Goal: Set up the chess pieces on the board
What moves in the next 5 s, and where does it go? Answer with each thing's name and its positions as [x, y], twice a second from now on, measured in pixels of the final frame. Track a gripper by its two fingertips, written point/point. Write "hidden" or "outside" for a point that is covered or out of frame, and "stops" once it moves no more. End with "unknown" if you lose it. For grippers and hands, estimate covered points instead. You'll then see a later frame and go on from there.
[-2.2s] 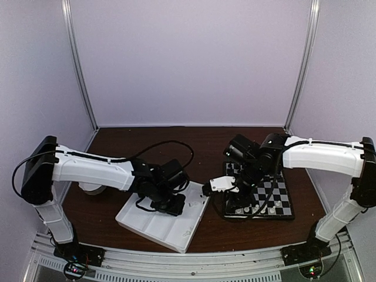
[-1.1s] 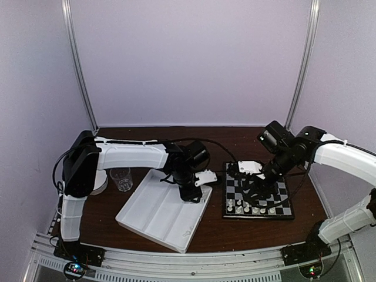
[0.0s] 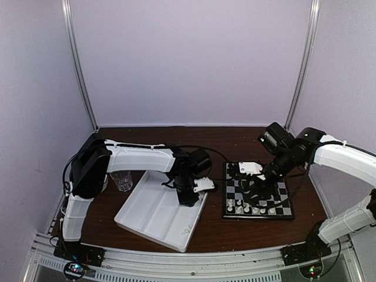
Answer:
white chess rook: hidden hidden hidden [200, 167] [204, 163] [209, 157] [212, 155] [214, 155] [215, 157] stops
robot's left gripper: [190, 201]/[191, 206] [185, 203]/[186, 206] [182, 199]/[183, 202] [194, 171]/[196, 175] [201, 168]/[203, 171] [207, 162]/[209, 165] [211, 160]/[213, 163] [213, 160]/[215, 162] [214, 162]/[215, 165] stops
robot's right gripper: [246, 201]/[244, 191] [246, 201]/[244, 191] [246, 198]/[245, 187] [244, 170]/[244, 161] [233, 160]/[234, 154] [229, 154]/[229, 149] [227, 152]/[227, 148] [224, 149]/[224, 146] [222, 153]/[221, 150] [218, 160]/[217, 157] [217, 161]/[217, 160]

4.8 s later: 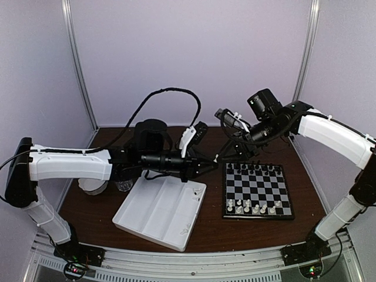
white chess rook: [216, 158] [223, 162] [256, 170] [274, 183] [281, 198] [280, 206] [279, 209] stops
robot's left gripper: [215, 163]/[217, 166] [214, 161]/[219, 168] [192, 158]/[208, 174] [179, 164]/[195, 176] [183, 167]/[198, 179] [183, 168]/[198, 180] stops
robot's right gripper: [218, 161]/[216, 159] [217, 160]/[217, 159] [249, 159]/[250, 158] [278, 185]/[279, 184] [282, 197]/[282, 195] [284, 204]/[284, 202] [282, 210]/[282, 208] [280, 212]/[280, 208] [283, 205]/[283, 198] [283, 210]/[283, 203] [283, 211]/[283, 204]

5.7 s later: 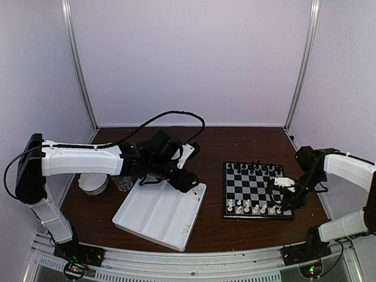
white chess rook: [279, 210] [279, 210] [279, 210] [283, 210] [286, 210] stops
robot's left gripper: [184, 173]/[198, 183] [184, 173]/[198, 184] [185, 174]/[198, 184] [185, 175]/[199, 185] [186, 176]/[199, 186] [186, 176]/[199, 186] [176, 187]/[187, 195] [173, 218]/[183, 228] [178, 218]/[188, 228] [190, 215]/[195, 220] [194, 218]/[195, 219]
robot's right gripper: [282, 210]/[282, 204] [280, 209]/[280, 203] [280, 210]/[280, 206] [283, 210]/[283, 208] [288, 209]/[288, 207] [288, 210]/[288, 205] [284, 192]/[286, 184] [279, 193]/[280, 186] [278, 195]/[280, 188] [278, 195]/[279, 189] [276, 197]/[277, 190]

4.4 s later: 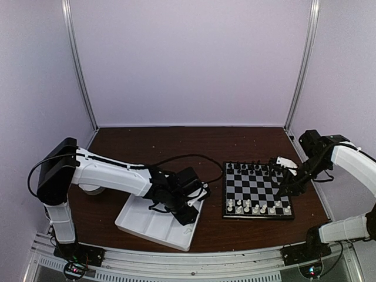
robot's left gripper: [189, 215]/[194, 222] [194, 218]/[195, 219] [190, 213]/[191, 214] [189, 210]/[190, 211] [188, 209]/[192, 213] [178, 185]/[185, 191] [145, 171]/[157, 176] [138, 170]/[150, 174] [135, 171]/[147, 174] [132, 172]/[144, 175] [136, 173]/[148, 177]
robot's right gripper: [278, 195]/[279, 188] [276, 197]/[278, 190] [272, 197]/[273, 191] [255, 198]/[256, 191] [249, 199]/[249, 191] [232, 196]/[231, 187] [197, 207]/[196, 199] [193, 212]/[192, 204] [190, 214]/[190, 208] [191, 213]/[191, 211] [194, 192]/[194, 191]

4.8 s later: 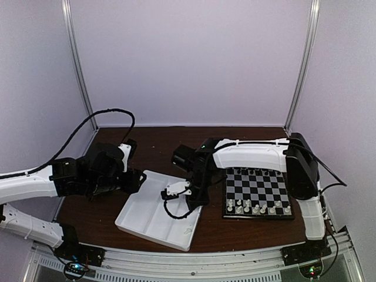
white chess pawn: hidden [225, 180] [279, 186] [288, 197] [287, 203] stops
robot's left gripper: [133, 173]/[145, 176] [142, 172]/[154, 177] [157, 169]/[169, 174] [160, 172]/[172, 177] [161, 172]/[172, 177] [161, 172]/[172, 178] [161, 173]/[173, 178] [170, 183]/[180, 188] [191, 189]/[198, 195] [197, 187]/[201, 190] [198, 191]/[202, 193]
robot's right gripper: [191, 209]/[191, 208] [227, 179]/[227, 178] [281, 184]/[281, 183] [289, 197]/[290, 196] [288, 200]/[289, 199] [287, 201]/[288, 200] [287, 204]/[288, 200] [287, 189]/[290, 183] [282, 188]/[285, 183] stops

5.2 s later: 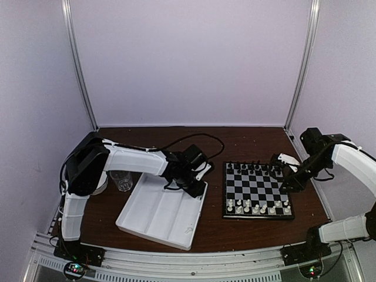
white chess knight: hidden hidden hidden hidden [205, 176] [216, 174] [223, 174] [223, 172] [226, 173] [248, 181] [278, 199]
robot's left gripper: [198, 191]/[202, 194] [193, 191]/[198, 195] [195, 193]/[197, 195] [193, 194]/[195, 196] [194, 181]/[197, 183] [211, 177]/[213, 179] [220, 178]/[222, 180] [221, 175]/[224, 177] [217, 173]/[225, 181] [198, 171]/[209, 184] [192, 170]/[205, 183]
robot's right gripper: [280, 191]/[283, 185] [280, 191]/[283, 185] [280, 191]/[283, 185] [278, 182]/[281, 177] [271, 167]/[274, 162] [247, 163]/[248, 159] [226, 174]/[226, 170] [225, 174]/[225, 171] [224, 174]/[224, 173] [252, 178]/[252, 176] [285, 208]/[285, 206]

